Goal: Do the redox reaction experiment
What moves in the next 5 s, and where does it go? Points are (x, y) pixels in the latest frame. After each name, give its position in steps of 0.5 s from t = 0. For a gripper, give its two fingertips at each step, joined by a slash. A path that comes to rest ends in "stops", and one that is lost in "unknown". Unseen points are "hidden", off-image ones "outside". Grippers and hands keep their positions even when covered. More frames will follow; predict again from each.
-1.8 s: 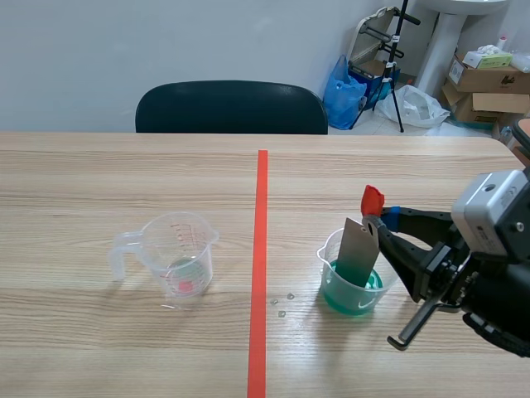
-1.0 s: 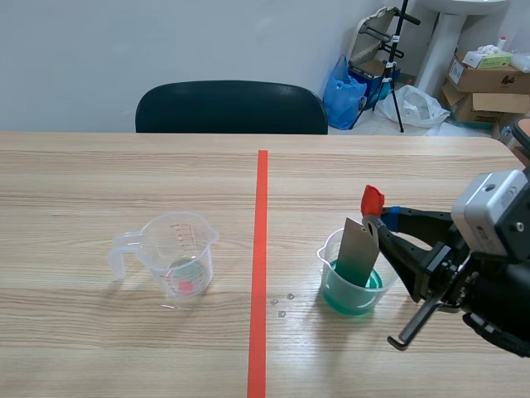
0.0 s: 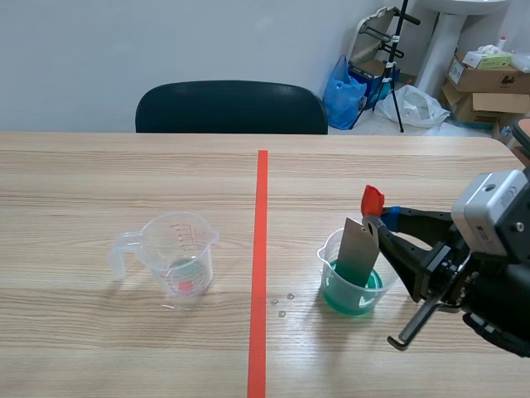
metal plate with red handle: (359, 243) (359, 243) (359, 244) (358, 244) (358, 245) (358, 246) (363, 243) (373, 231) (378, 196) (388, 161) (391, 156)
robot's right gripper: (374, 216)/(376, 214) (374, 216)/(376, 214) (374, 216)/(376, 214) (372, 218)/(374, 216) (372, 218)/(374, 216) (372, 218)/(374, 216) (381, 220)/(383, 219) (392, 194)/(394, 192) (400, 147)/(402, 145) (411, 103)/(413, 101) (415, 100)/(418, 98)

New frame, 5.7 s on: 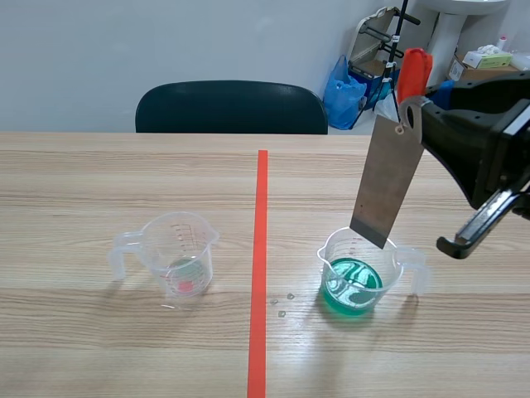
robot's left gripper: outside outside outside outside outside outside outside outside (198, 205)/(198, 205) (308, 209)/(308, 209) (313, 213)/(313, 213)

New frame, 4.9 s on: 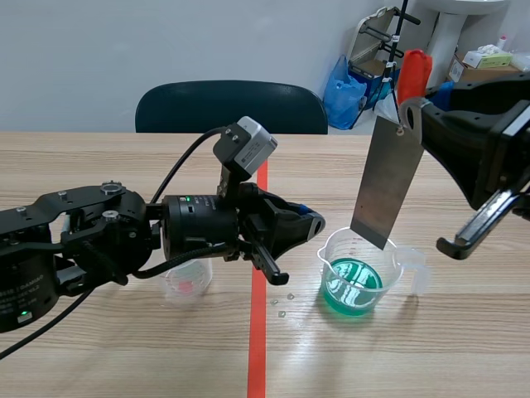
robot's left gripper: (313, 213)/(313, 213) (313, 213)/(313, 213) (100, 187)/(100, 187) outside outside outside stops

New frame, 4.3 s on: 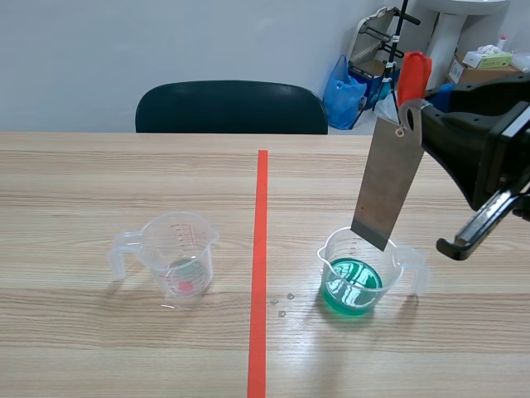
metal plate with red handle: (392, 161) (392, 161) (392, 161) (392, 161) (392, 161) (387, 179) (378, 210) (370, 241) (367, 241) stops
robot's right gripper: (415, 103)/(417, 101) (415, 103)/(417, 101) (415, 103)/(417, 101) (415, 103)/(417, 101) (415, 103)/(417, 101) (427, 121)/(429, 120) (391, 161)/(392, 159) (384, 208)/(386, 206) stops

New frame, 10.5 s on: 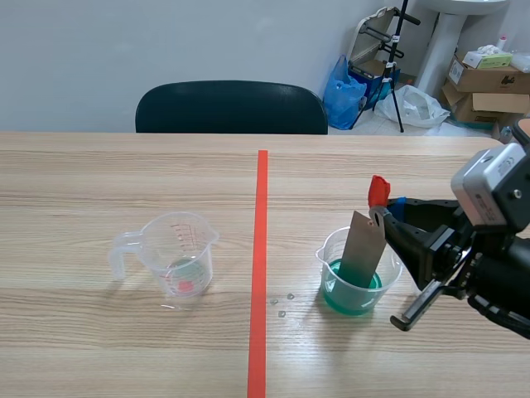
metal plate with red handle: (366, 240) (373, 221) (380, 201) (383, 171) (390, 158) (395, 164) (397, 159) stops
robot's right gripper: (381, 207)/(382, 206) (395, 186)/(396, 184) (400, 152)/(401, 151) (402, 115)/(404, 113) (408, 96)/(410, 94) (419, 105)/(422, 104) (419, 99)/(421, 97) stops

